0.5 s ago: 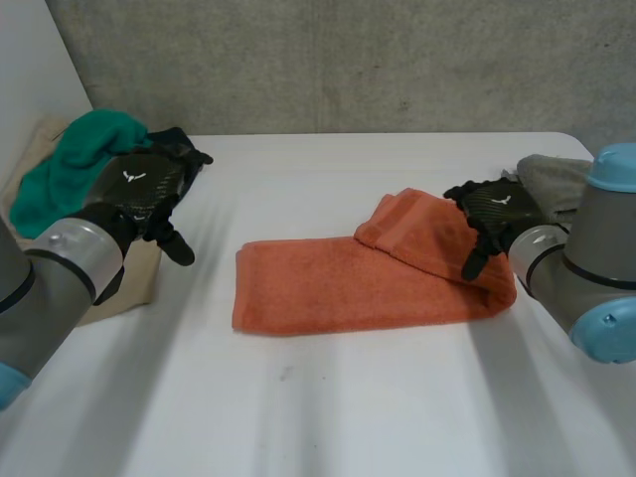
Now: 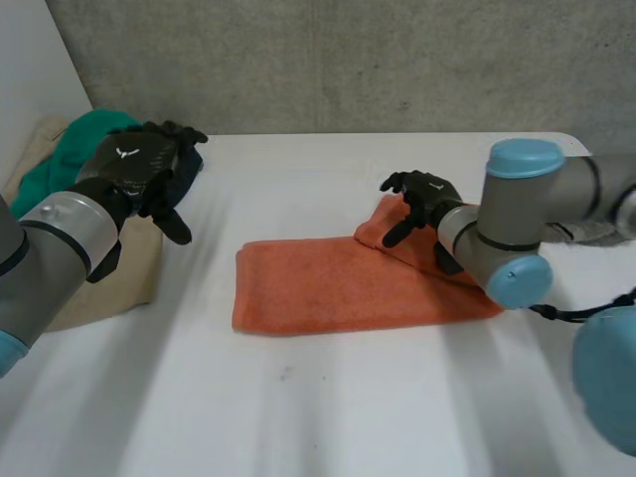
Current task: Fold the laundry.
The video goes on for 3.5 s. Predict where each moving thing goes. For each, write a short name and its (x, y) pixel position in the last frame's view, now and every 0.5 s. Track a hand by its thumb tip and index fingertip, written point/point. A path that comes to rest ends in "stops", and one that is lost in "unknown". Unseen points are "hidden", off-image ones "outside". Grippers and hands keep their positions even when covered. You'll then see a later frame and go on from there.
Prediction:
orange towel: (380, 273) (365, 276) (351, 280) (346, 280) (345, 279) (358, 281) (372, 293) (369, 291)
left robot hand: (187, 241)/(206, 139) (163, 228)/(178, 124) (140, 216)/(150, 108) (172, 240)/(186, 144) (219, 273)/(237, 192) (243, 279)/(260, 201) (232, 245)/(249, 157) (281, 221)/(302, 127)
right robot hand: (386, 243)/(382, 189) (330, 248)/(323, 212) (274, 253)/(265, 235) (326, 273)/(316, 250) (406, 295)/(395, 263) (446, 288)/(435, 261) (397, 240)/(383, 219) (434, 244)/(424, 148)

